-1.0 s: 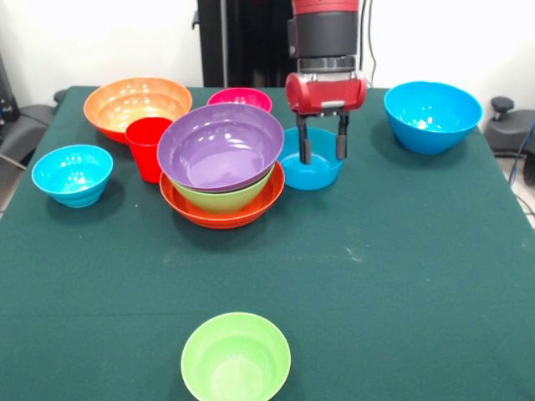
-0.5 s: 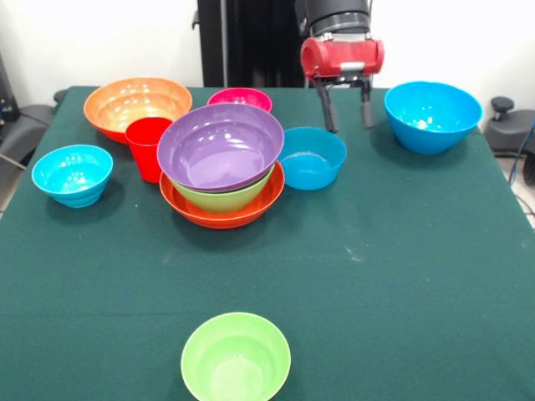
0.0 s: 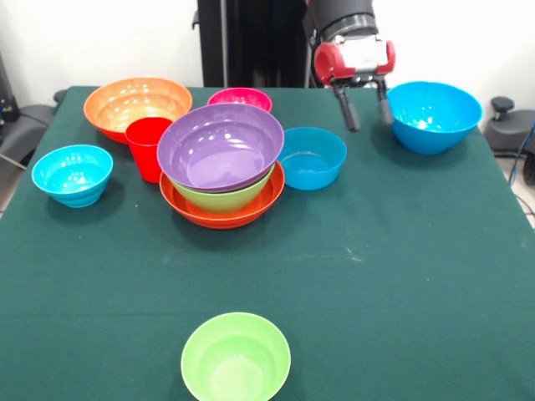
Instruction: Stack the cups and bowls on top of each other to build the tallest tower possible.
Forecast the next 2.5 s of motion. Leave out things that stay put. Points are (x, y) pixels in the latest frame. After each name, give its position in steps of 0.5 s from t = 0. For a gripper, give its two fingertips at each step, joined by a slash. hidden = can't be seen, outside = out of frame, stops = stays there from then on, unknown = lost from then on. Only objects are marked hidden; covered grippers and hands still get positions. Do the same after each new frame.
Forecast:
small translucent blue bowl: (310, 158) (310, 158) (310, 158) (312, 153) (319, 139) (326, 144)
red robot gripper: (354, 130)/(388, 123) (296, 139)/(328, 136) (290, 134)/(322, 132) (298, 136)/(329, 134) (321, 142)/(352, 140) (329, 153)/(360, 149)

